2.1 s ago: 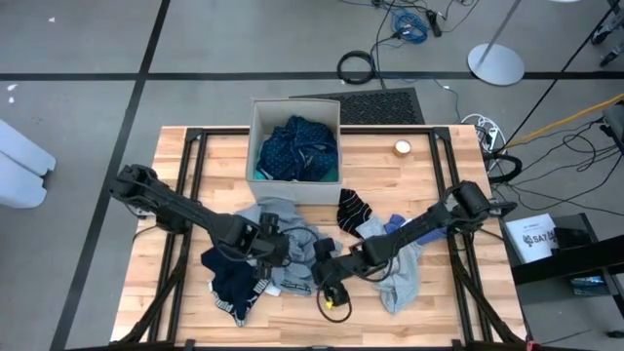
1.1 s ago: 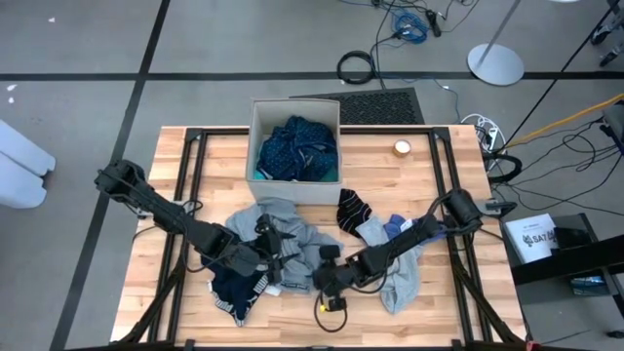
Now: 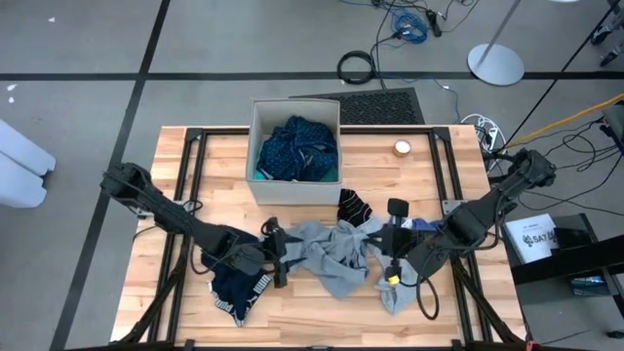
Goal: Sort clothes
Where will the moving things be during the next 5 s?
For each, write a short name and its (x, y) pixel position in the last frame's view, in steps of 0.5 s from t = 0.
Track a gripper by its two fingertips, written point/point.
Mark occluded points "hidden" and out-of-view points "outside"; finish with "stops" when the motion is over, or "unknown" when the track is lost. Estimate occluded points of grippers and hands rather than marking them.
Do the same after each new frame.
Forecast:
grey shirt: (327, 253) (327, 253) (328, 253) (327, 250) (322, 248) (318, 246) (316, 246) (315, 246) (315, 246) (310, 248) (303, 251)
robot's left gripper: (304, 241)/(307, 259) (324, 250)/(325, 267) (328, 254)/(329, 262) (318, 253)/(318, 253) (273, 226)/(274, 228) (264, 225)/(268, 236) (309, 277)/(310, 290) (309, 266)/(311, 278) (305, 270)/(305, 273) (307, 283)/(308, 283) (284, 261)/(284, 261)

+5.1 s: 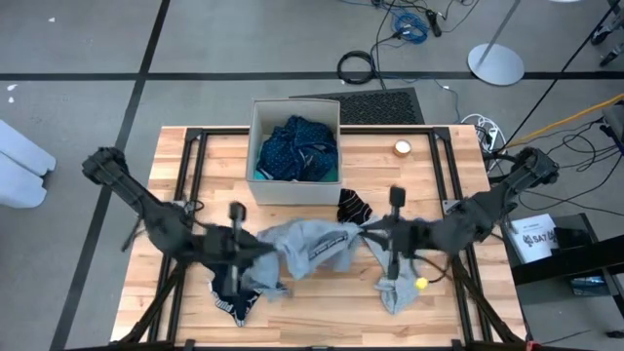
grey shirt: (301, 252) (310, 208) (309, 209) (316, 263) (318, 280) (325, 280) (324, 278) (323, 277) (322, 277) (318, 275) (310, 271)
robot's left gripper: (276, 249)/(276, 249) (227, 175)/(227, 175) (206, 189)/(206, 189) (242, 311)/(242, 311) (280, 269)/(279, 270) (288, 245)/(288, 246) (283, 227)/(283, 227) (273, 220)/(275, 225) (276, 215)/(279, 224) stops
robot's right gripper: (353, 229)/(353, 229) (380, 151)/(380, 151) (410, 161)/(410, 161) (398, 299)/(398, 299) (375, 249)/(375, 249) (372, 262)/(372, 262) (359, 236)/(359, 236) (364, 250)/(364, 246) (368, 277)/(367, 262) (365, 283)/(363, 269) (365, 271)/(365, 270)

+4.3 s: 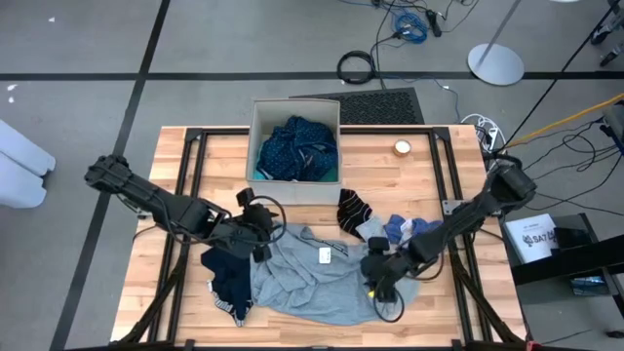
grey shirt: (322, 277) (314, 273) (306, 269) (297, 265) (284, 265) (292, 264) (307, 263) (321, 262) stops
robot's left gripper: (278, 215)/(281, 225) (278, 216)/(281, 226) (278, 217)/(281, 226) (270, 223)/(272, 234) (263, 226)/(264, 236) (263, 226)/(265, 236) (262, 226)/(264, 236) (262, 226)/(264, 236) (266, 231)/(269, 240) (286, 244)/(289, 253) (297, 246)/(300, 263)
robot's right gripper: (365, 283)/(364, 268) (364, 277)/(364, 269) (364, 265)/(364, 265) (330, 257)/(330, 257) (288, 255)/(288, 254) (284, 263)/(284, 263) (321, 261)/(321, 261) (312, 270)/(310, 258) (332, 260)/(330, 241) (362, 251)/(364, 231) (370, 247)/(372, 228)

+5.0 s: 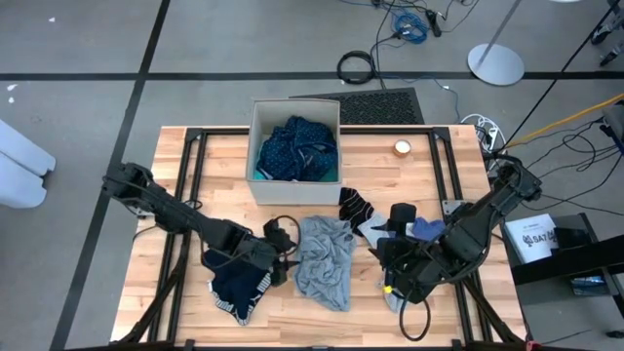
grey shirt: (324, 261) (324, 261) (325, 261) (328, 262) (329, 263) (329, 264) (324, 245) (319, 226) (303, 170) (284, 111) (289, 124)
robot's left gripper: (297, 246)/(300, 263) (294, 235)/(302, 252) (306, 238)/(309, 258) (303, 249)/(306, 267) (302, 253)/(302, 267) (302, 261)/(302, 262) (313, 252)/(313, 253) (309, 226)/(309, 228) (292, 168)/(293, 169) (276, 107)/(277, 107) (287, 126)/(288, 126)

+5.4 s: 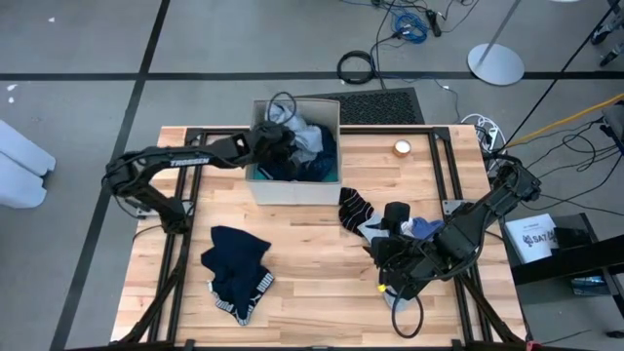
robot's left gripper: (298, 146)/(299, 147) (296, 155)/(300, 158) (286, 136)/(292, 143) (276, 159)/(281, 168) (268, 179)/(272, 190) (261, 217)/(265, 229) (250, 253)/(252, 265) (253, 272)/(255, 283) (247, 271)/(249, 281) (242, 271)/(246, 281) (244, 276)/(244, 277)
robot's right gripper: (365, 245)/(367, 226) (365, 245)/(367, 226) (365, 245)/(367, 227) (364, 247)/(365, 228) (350, 253)/(353, 233) (318, 292)/(313, 273) (305, 291)/(300, 274) stops

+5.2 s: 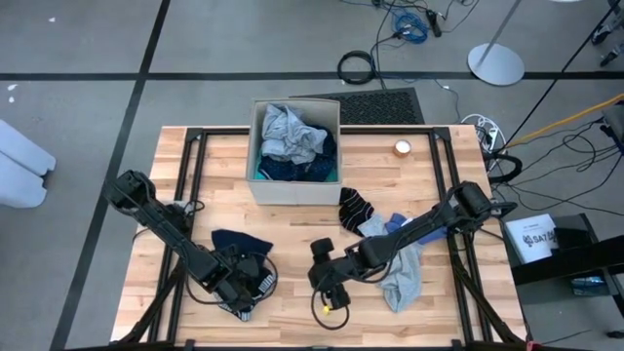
navy boxer briefs: (242, 273) (261, 265) (265, 223) (254, 148) (262, 127) (278, 144) (279, 154) stops
robot's left gripper: (247, 278)/(248, 279) (260, 266)/(260, 267) (259, 218)/(260, 220) (233, 139)/(234, 140) (268, 114)/(268, 115) (287, 134)/(287, 135) (272, 160)/(273, 160) (278, 163)/(281, 167) (267, 160)/(271, 167) (274, 188)/(276, 197) (285, 238)/(283, 248)
robot's right gripper: (315, 287)/(310, 271) (340, 274)/(335, 258) (355, 266)/(352, 249) (357, 268)/(353, 250) (355, 268)/(351, 251) (355, 268)/(351, 250) (354, 269)/(349, 251) (353, 269)/(349, 251) (359, 264)/(355, 247) (369, 260)/(366, 242) (378, 274)/(376, 257)

